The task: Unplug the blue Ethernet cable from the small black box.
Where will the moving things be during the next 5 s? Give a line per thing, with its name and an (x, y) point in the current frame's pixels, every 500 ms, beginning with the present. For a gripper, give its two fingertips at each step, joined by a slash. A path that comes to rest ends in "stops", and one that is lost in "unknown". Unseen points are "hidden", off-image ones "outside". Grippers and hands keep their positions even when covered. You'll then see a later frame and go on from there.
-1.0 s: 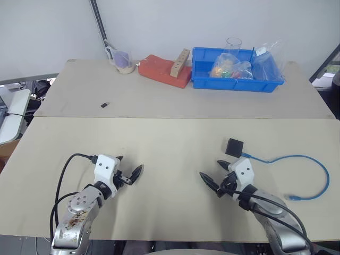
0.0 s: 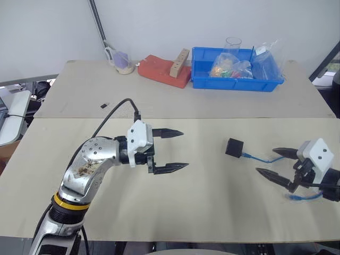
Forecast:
small black box: (234, 148) (238, 149) (238, 149) (216, 135) (178, 113) (165, 111) (161, 111) (162, 118) (165, 119) (167, 121) (166, 122)
blue Ethernet cable: (295, 173) (299, 176) (299, 176) (272, 154) (228, 118) (216, 113) (214, 113) (214, 118) (216, 119) stops
left gripper: (184, 133)/(189, 164) (186, 137)/(190, 168) (184, 138)/(187, 170) (174, 127)/(179, 152) (157, 107)/(166, 122) (159, 106)/(167, 116) (164, 108)/(169, 114) (166, 116)/(170, 123) (169, 118)/(173, 125) stops
right gripper: (272, 150)/(256, 168) (253, 147)/(244, 165) (249, 152)/(246, 159) (226, 138)/(225, 143) (190, 112)/(190, 118) (178, 109)/(178, 115) (174, 109)/(175, 115) (180, 102)/(178, 133) (182, 112)/(178, 130) (177, 118)/(174, 132) (178, 124)/(177, 130)

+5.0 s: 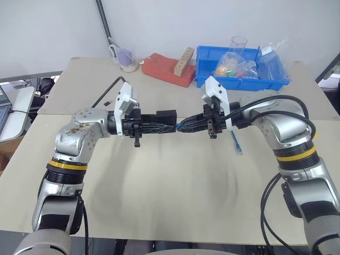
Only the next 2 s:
small black box: (166, 122) (165, 128) (158, 131) (136, 131) (110, 126)
blue Ethernet cable: (217, 121) (220, 124) (228, 126) (212, 125) (214, 124)
left gripper: (170, 120)/(174, 127) (168, 127)/(171, 134) (162, 129)/(165, 137) (140, 129)/(144, 135) (112, 124)/(117, 128)
right gripper: (178, 124)/(177, 130) (183, 135)/(182, 140) (193, 148)/(192, 152) (186, 126)/(183, 148) (190, 120)/(178, 143)

